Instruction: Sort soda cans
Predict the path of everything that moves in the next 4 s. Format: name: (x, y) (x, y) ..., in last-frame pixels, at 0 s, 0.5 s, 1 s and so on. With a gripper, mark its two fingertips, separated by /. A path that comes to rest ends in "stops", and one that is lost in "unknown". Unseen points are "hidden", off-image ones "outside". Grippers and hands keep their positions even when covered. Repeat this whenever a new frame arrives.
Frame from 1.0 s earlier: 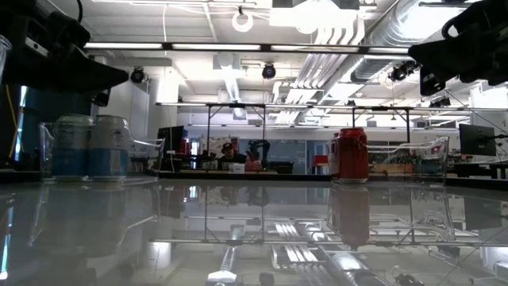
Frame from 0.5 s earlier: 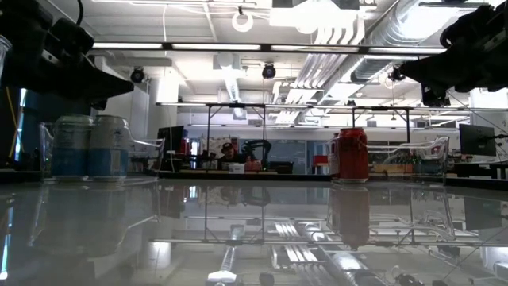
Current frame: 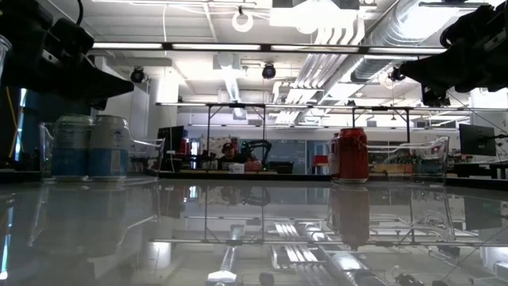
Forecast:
robot's left gripper: (132, 89)/(132, 89) (130, 62)/(130, 62) stops
robot's right gripper: (401, 70)/(401, 70) (405, 65)/(405, 65) (411, 61)/(411, 61) (407, 64)/(407, 64) stops

